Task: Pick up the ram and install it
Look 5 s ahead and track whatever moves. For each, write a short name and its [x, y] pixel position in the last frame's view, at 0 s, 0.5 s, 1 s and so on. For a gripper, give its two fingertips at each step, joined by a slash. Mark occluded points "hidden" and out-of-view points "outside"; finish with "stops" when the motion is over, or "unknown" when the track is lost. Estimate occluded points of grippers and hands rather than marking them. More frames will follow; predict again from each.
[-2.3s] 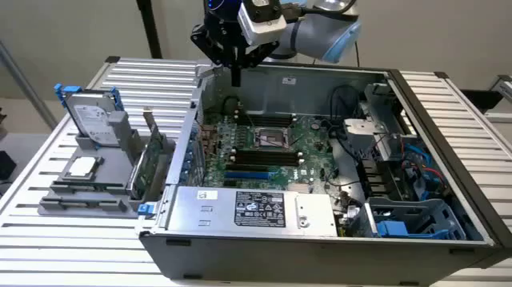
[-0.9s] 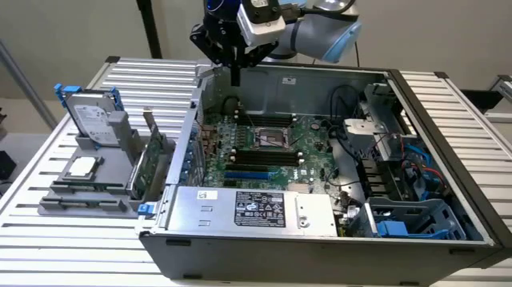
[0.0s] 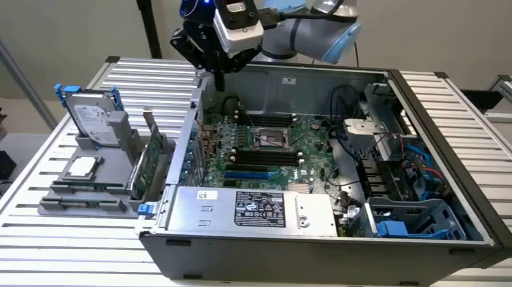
gripper: [220, 87]/[220, 87] [206, 89]/[206, 89] [192, 90]/[192, 90] [177, 92]/[177, 92] [163, 95]/[163, 95] [149, 97]/[149, 97] [134, 99]/[134, 99] [120, 102]/[120, 102] [105, 104]/[105, 104] [91, 107]/[91, 107] [77, 110]/[77, 110]

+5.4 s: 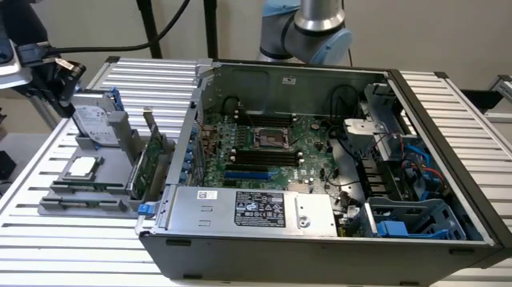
gripper: [67, 113]/[67, 113] [61, 119]/[61, 119] [56, 129]/[56, 129] [53, 136]/[53, 136] [54, 138]/[54, 138] [54, 141]/[54, 141] stops

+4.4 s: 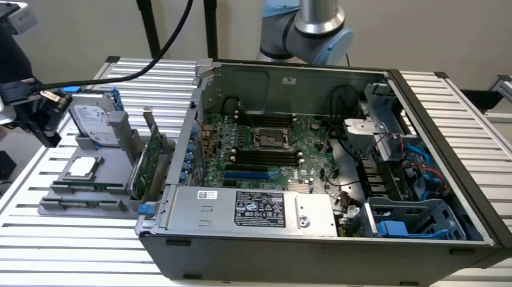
gripper: [53, 142]/[53, 142] [51, 143]/[51, 143] [51, 144]/[51, 144] [51, 145]/[51, 145] [51, 147]/[51, 147] [51, 148]/[51, 148] [51, 150]/[51, 150] [52, 152]/[52, 152] [52, 153]/[52, 153] stops

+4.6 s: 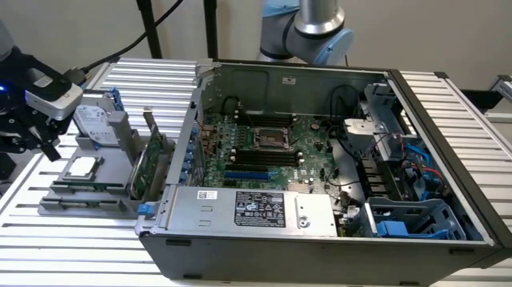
gripper: [53, 155]/[53, 155] [53, 157]/[53, 157] [54, 159]/[54, 159] [55, 160]/[55, 160] [57, 161]/[57, 161] [58, 163]/[58, 163] [59, 164]/[59, 164] [61, 165]/[61, 165] [63, 167]/[63, 167] [65, 171]/[65, 171] [75, 150]/[51, 191]

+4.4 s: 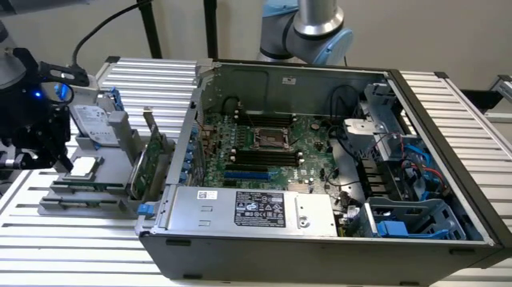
gripper: [65, 170]/[65, 170] [75, 149]/[51, 190] [76, 152]/[53, 193] [78, 155]/[55, 196] [80, 158]/[58, 199] [82, 161]/[60, 202] [83, 165]/[62, 205] [85, 169]/[64, 210] [85, 174]/[64, 215] [86, 177]/[66, 218] [87, 179]/[68, 220]

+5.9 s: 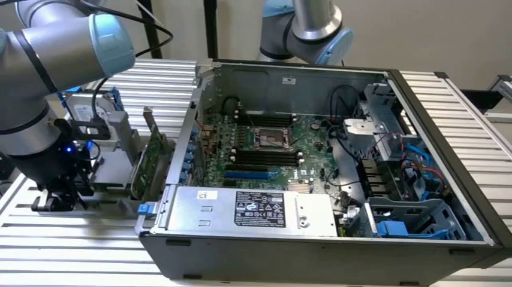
gripper: [88, 179]/[69, 220] [89, 180]/[70, 221] [89, 180]/[70, 221] [83, 203]/[83, 203] stops

